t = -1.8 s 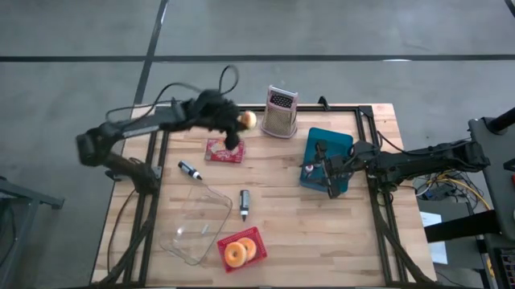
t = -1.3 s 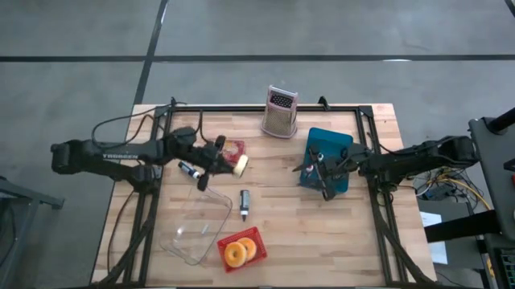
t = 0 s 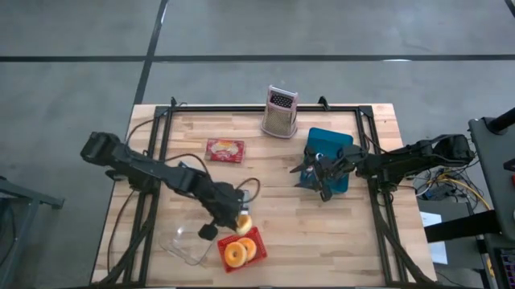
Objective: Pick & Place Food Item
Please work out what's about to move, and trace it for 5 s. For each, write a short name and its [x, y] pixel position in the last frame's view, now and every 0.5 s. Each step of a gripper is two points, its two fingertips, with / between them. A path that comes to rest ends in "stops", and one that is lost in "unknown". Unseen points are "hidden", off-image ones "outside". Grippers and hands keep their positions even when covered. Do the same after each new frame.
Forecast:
orange toy donut: [243, 225] [249, 231] [252, 236] [253, 238] stops
robot's left gripper: [237, 230]/[237, 230] [244, 236]/[244, 236] [246, 240]/[246, 240] [246, 243]/[246, 243] [246, 244]/[246, 244] [246, 245]/[246, 245] [243, 245]/[242, 245] [243, 245]/[242, 246] [247, 240]/[242, 247] [247, 238]/[239, 248] [246, 226]/[239, 237]

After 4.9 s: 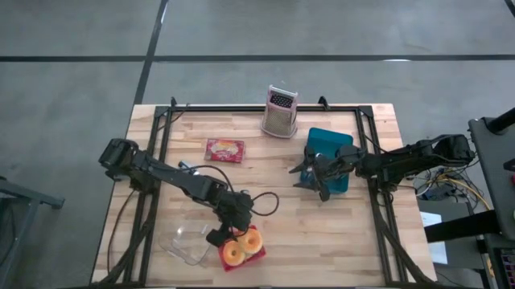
robot's left gripper: [245, 231]/[237, 241] [253, 198]/[250, 211] [238, 177]/[239, 190] [230, 169]/[233, 181] [222, 173]/[224, 185] [219, 155]/[222, 166] [219, 148]/[223, 158] [220, 141]/[225, 152] [216, 132]/[223, 141] [217, 128]/[223, 137] [218, 127]/[224, 136]
robot's right gripper: [293, 185]/[289, 173] [293, 189]/[289, 177] [282, 191]/[277, 180] [267, 191]/[263, 179] [269, 194]/[264, 183] [271, 194]/[266, 183] [271, 194]/[265, 183] [261, 199]/[253, 190] [254, 202]/[245, 194] [251, 197]/[242, 190] [250, 199]/[240, 193]

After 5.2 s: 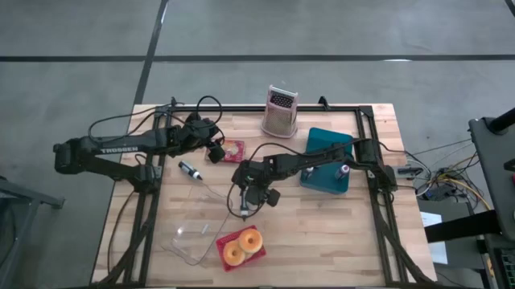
small dark bottle with white cap: [245, 204] [241, 204] [241, 203] [243, 197] [261, 181] [271, 166] [280, 155] [287, 153] [298, 148] [307, 144] [308, 146]
robot's left gripper: [218, 127]/[224, 136] [218, 126]/[225, 136] [218, 127]/[224, 136] [218, 127]/[224, 136] [218, 127]/[225, 136] [232, 130]/[237, 141] [259, 143]/[258, 156] [280, 141]/[278, 154] [292, 145]/[290, 157] [303, 142]/[300, 155] [303, 137]/[302, 150]
robot's right gripper: [250, 202]/[240, 195] [248, 205]/[238, 200] [249, 202]/[245, 198] [256, 197]/[254, 193] [269, 184]/[268, 180] [271, 169]/[271, 165] [278, 158]/[279, 154] [282, 155]/[283, 150] [293, 152]/[294, 147] [301, 149]/[303, 144] [304, 150]/[305, 145]

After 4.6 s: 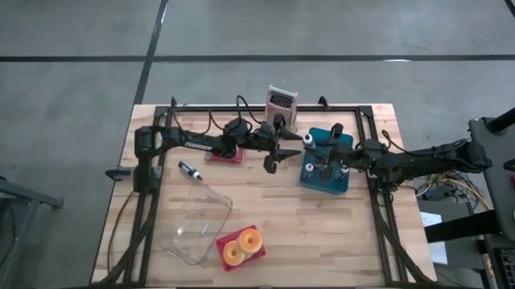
robot's left gripper: [304, 142]/[302, 155] [303, 135]/[302, 148] [302, 134]/[301, 146] [308, 136]/[306, 149] [310, 136]/[308, 149] [313, 137]/[311, 150] [313, 140]/[312, 147] stops

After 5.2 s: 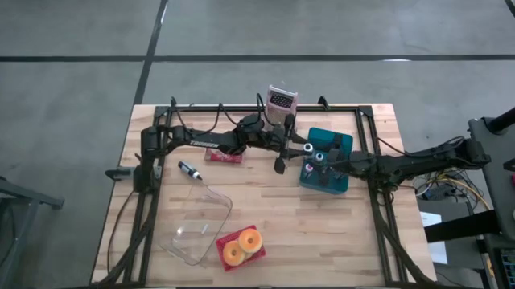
small dark bottle with white cap: [307, 150] [315, 159] [323, 168] [323, 168] [324, 171] [322, 173] stops
robot's left gripper: [313, 145]/[312, 152] [314, 152]/[312, 159] [332, 163]/[330, 170] [330, 162]/[329, 168] [332, 166]/[331, 171] [329, 168]/[329, 174] [329, 168]/[329, 175] [330, 169]/[329, 178] [331, 167]/[330, 177] [332, 168]/[331, 177] [328, 161]/[326, 172]
robot's right gripper: [303, 159]/[308, 147] [329, 139]/[339, 131] [334, 135]/[345, 127] [351, 123]/[365, 119] stops

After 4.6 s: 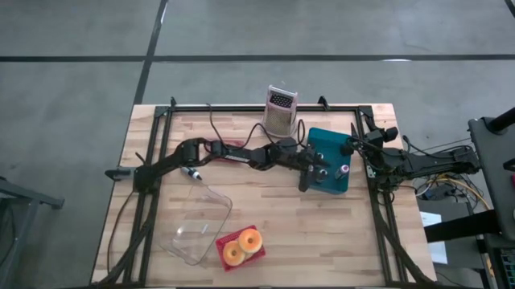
robot's left gripper: [332, 167]/[331, 176] [326, 159]/[324, 170] [300, 145]/[299, 157] [256, 143]/[256, 155] [233, 143]/[235, 154] [229, 139]/[231, 148] [225, 141]/[228, 150] [227, 143]/[230, 152] [237, 143]/[238, 152] [238, 135]/[239, 143] [233, 139]/[235, 146]
robot's right gripper: [351, 124]/[363, 119] [350, 124]/[362, 120] [349, 124]/[362, 120] [345, 127]/[357, 122] [330, 134]/[340, 126] [306, 140]/[315, 130] [292, 153]/[298, 141] [293, 160]/[297, 147] [295, 161]/[299, 148] [300, 162]/[304, 149] [300, 163]/[304, 150]

